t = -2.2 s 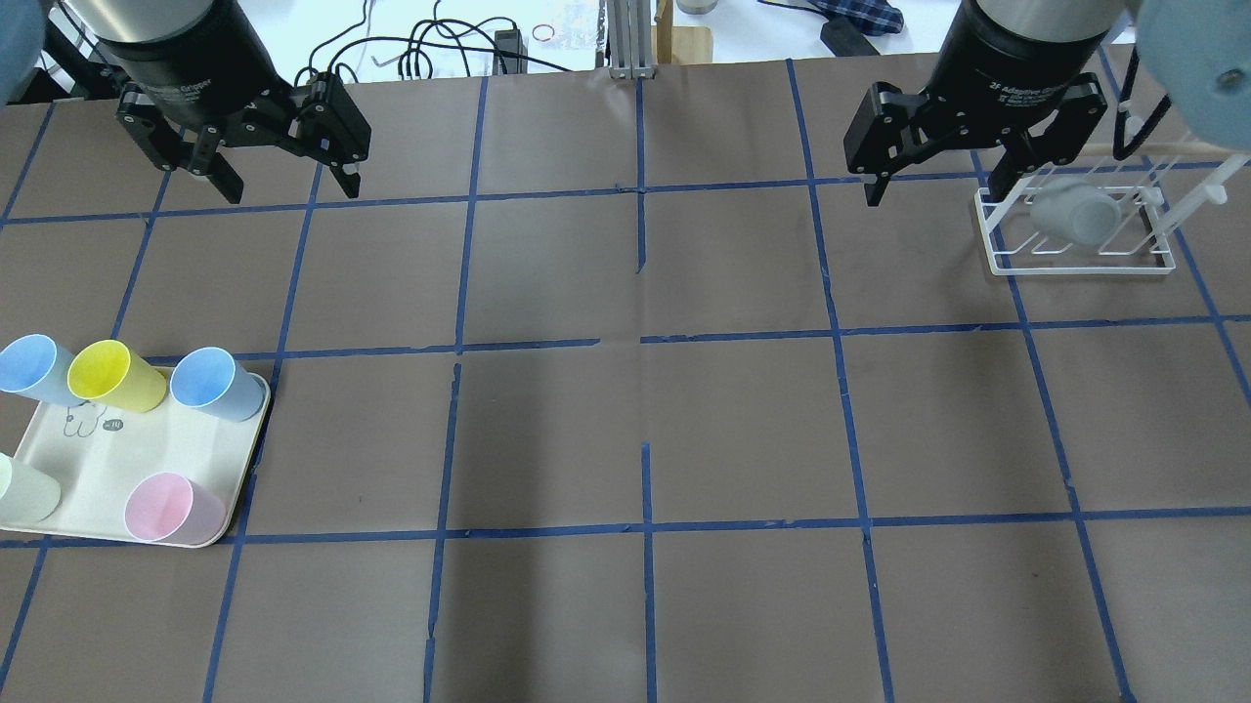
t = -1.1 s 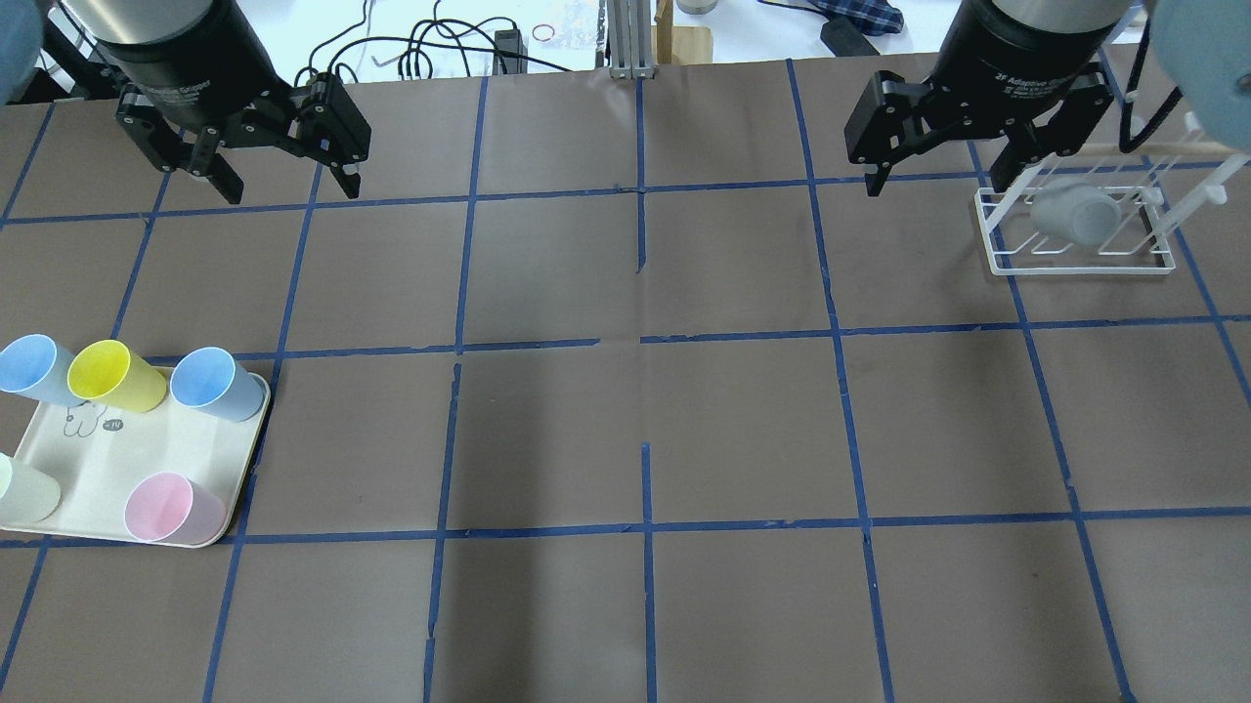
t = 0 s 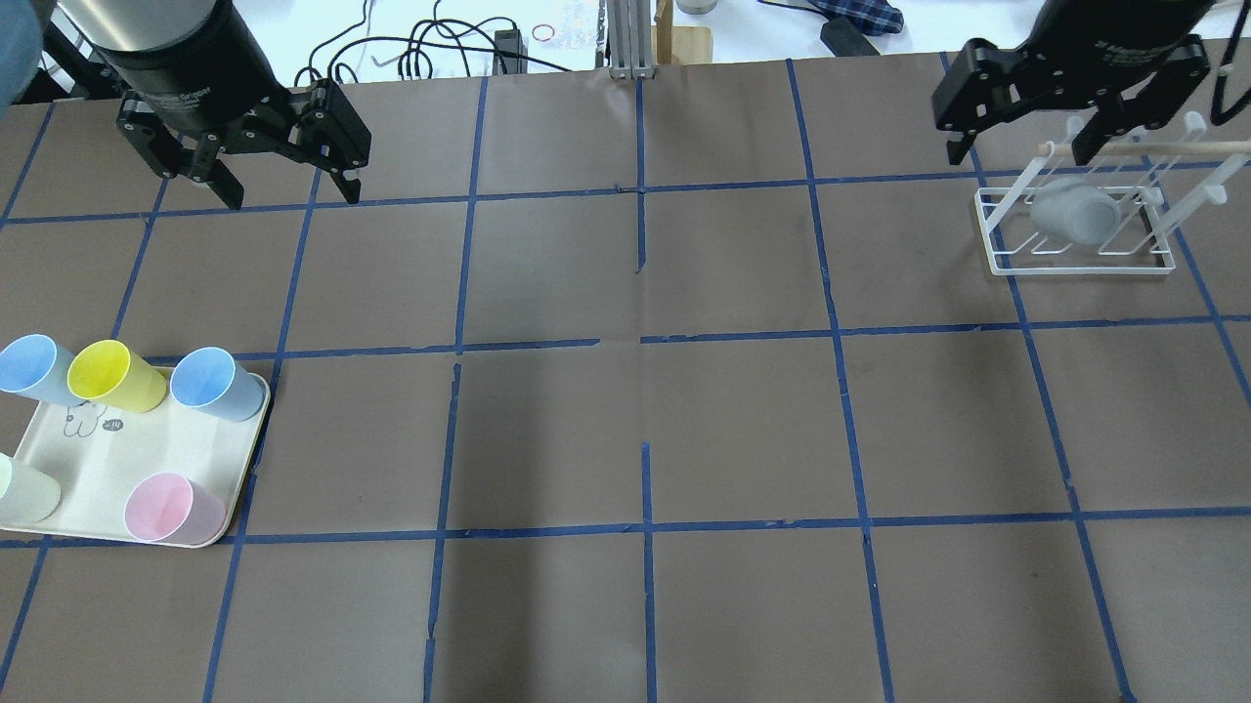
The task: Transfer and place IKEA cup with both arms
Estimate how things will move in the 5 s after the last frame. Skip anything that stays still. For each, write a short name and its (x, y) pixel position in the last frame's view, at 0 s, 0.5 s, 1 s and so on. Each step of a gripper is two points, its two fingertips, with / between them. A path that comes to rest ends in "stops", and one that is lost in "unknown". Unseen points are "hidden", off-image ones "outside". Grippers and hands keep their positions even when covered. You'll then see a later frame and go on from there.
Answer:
robot's right gripper: (951, 157)/(1066, 156) (1043, 156)/(1160, 166) (1066, 189)/(1167, 191) (1059, 208)/(1150, 198) (1073, 222)/(1160, 215) (1069, 216)/(1149, 211) (1054, 221)/(1131, 217) (1049, 222)/(1124, 218) (1057, 218)/(1113, 215) (1071, 200)/(1129, 197) (1086, 213)/(1148, 211)

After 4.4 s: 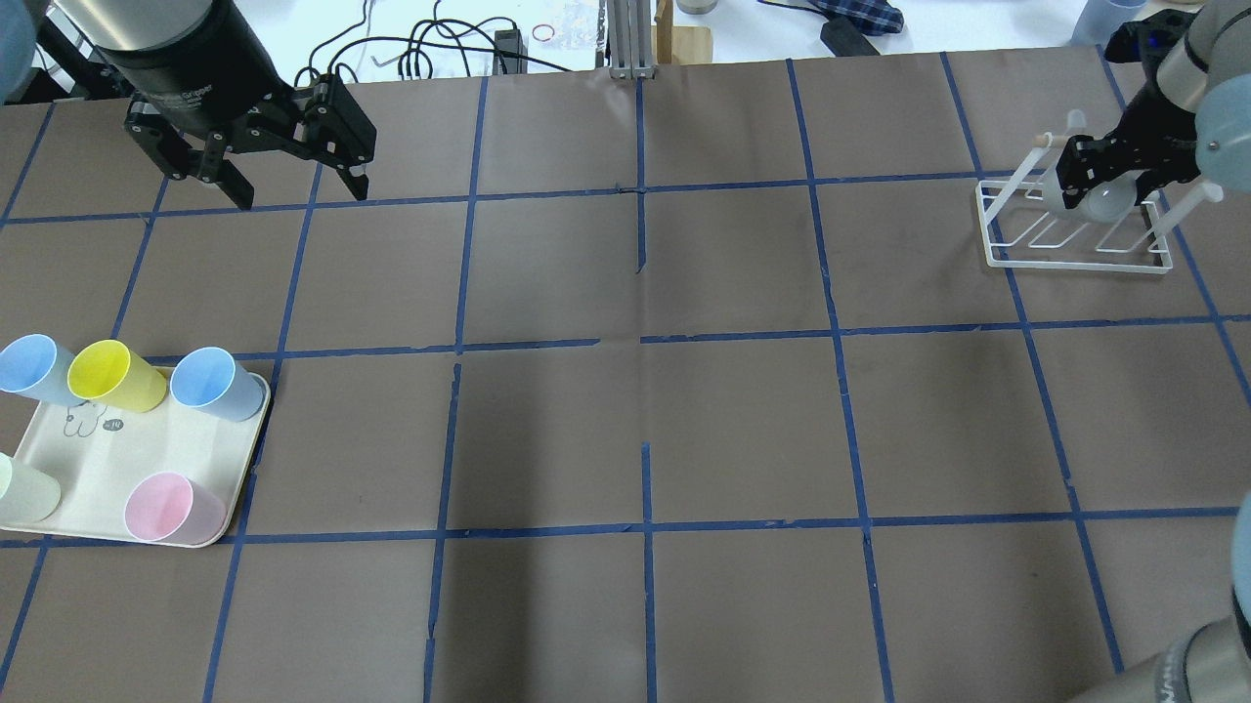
pale grey cup: (1089, 191) (1070, 214) (1047, 238) (974, 259) (901, 280) (820, 291) (730, 278) (704, 266) (704, 254) (698, 257) (688, 258)
robot's left gripper: (254, 201)/(360, 192) (253, 200)/(359, 191) (258, 199)/(363, 189) (248, 217)/(335, 188) (283, 251)/(336, 211) (409, 262)/(428, 196) (545, 259)/(556, 185) (584, 295)/(596, 234) (608, 311)/(617, 251) (657, 297)/(664, 234) (661, 300)/(668, 241)
robot's right gripper: (1069, 201)/(1126, 198) (1086, 209)/(1147, 207) (1038, 244)/(1096, 251) (961, 272)/(1008, 293) (903, 312)/(934, 327) (836, 299)/(855, 302) (755, 310)/(769, 295) (731, 308)/(742, 273) (731, 288)/(741, 249) (722, 297)/(731, 256) (713, 297)/(723, 255)

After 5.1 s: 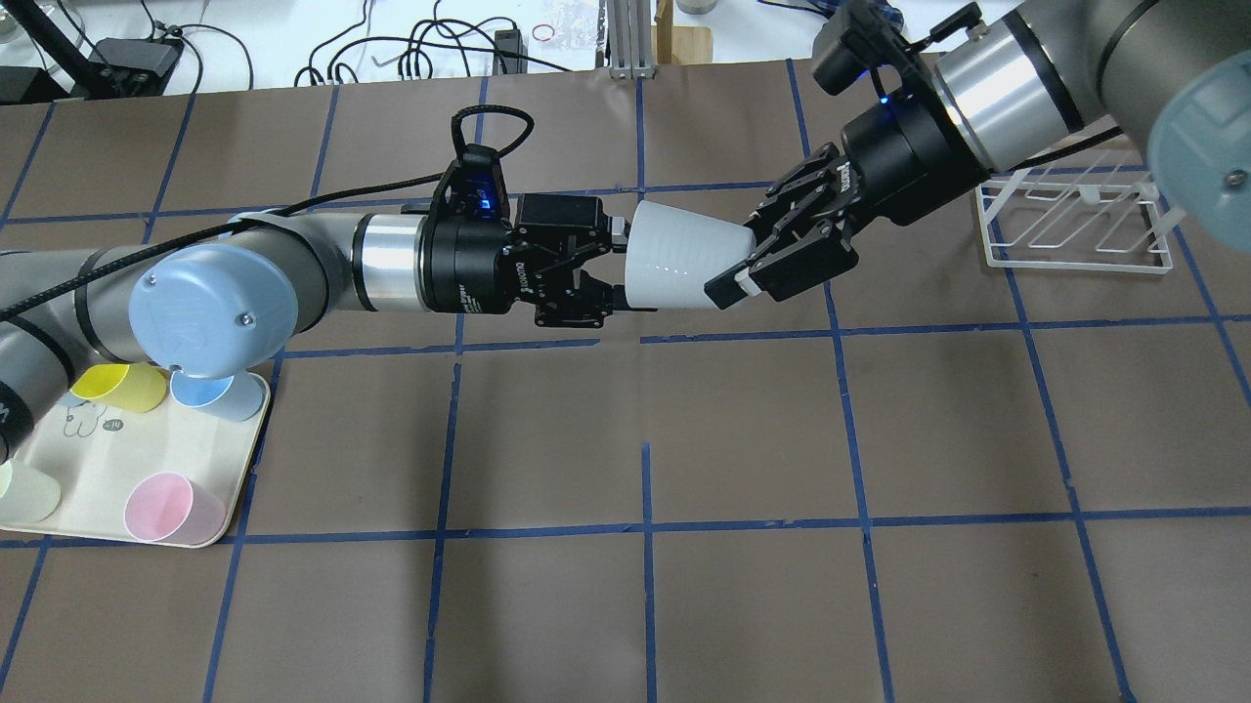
pale grey cup: (688, 258) (686, 254) (690, 247) (661, 252) (515, 305) (360, 355) (157, 397) (54, 422) (57, 440) (72, 456) (83, 472)
robot's left gripper: (660, 299)/(667, 241) (671, 281)/(674, 260) (673, 270)/(673, 266) (656, 269)/(656, 267) (481, 318)/(482, 316) (266, 374)/(268, 373) (72, 384)/(75, 385) (7, 394)/(9, 395) (20, 428)/(23, 429) (41, 441)/(43, 442) (55, 458)/(57, 459)
robot's right gripper: (712, 296)/(722, 255) (711, 296)/(721, 254) (714, 285)/(726, 232) (728, 267)/(742, 200) (786, 307)/(799, 237) (855, 338)/(879, 272) (876, 325)/(935, 278) (904, 259)/(995, 230) (889, 204)/(995, 192) (871, 186)/(979, 184) (867, 192)/(974, 191)

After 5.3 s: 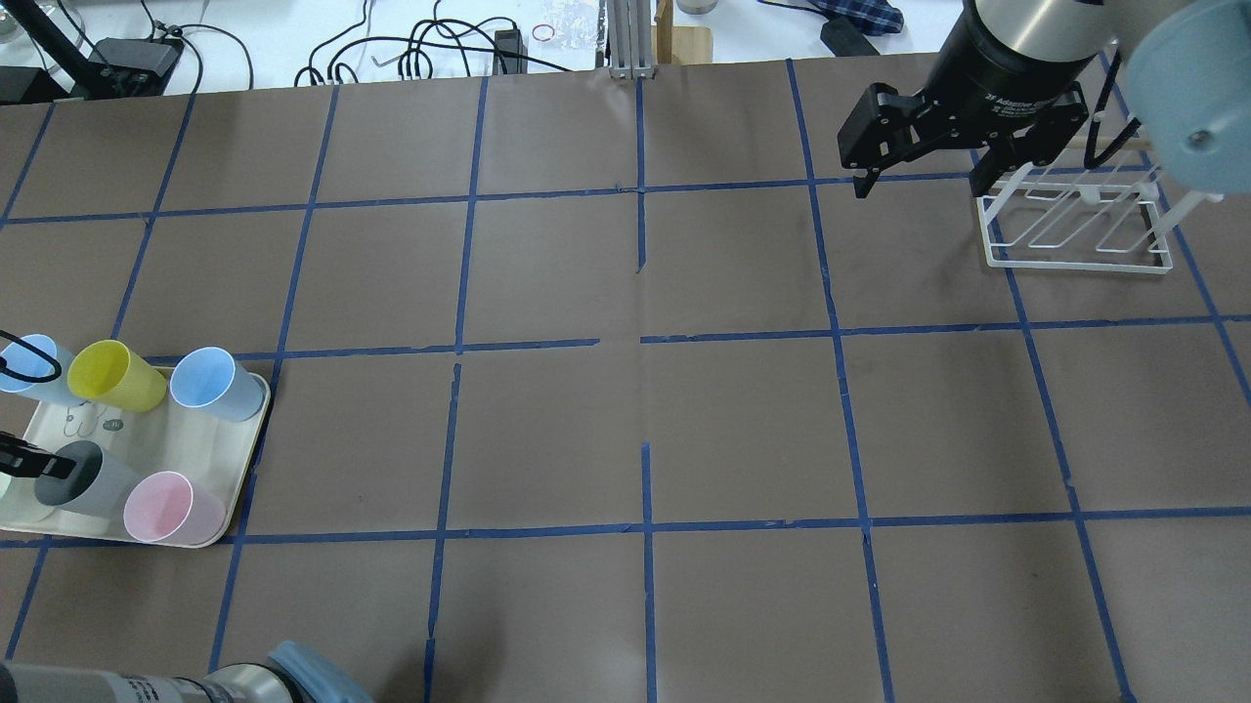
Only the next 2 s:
robot's left gripper: (60, 467)/(62, 467) (58, 471)/(65, 474) (3, 448)/(52, 456) (2, 328)/(79, 328) (202, 294)/(306, 290)

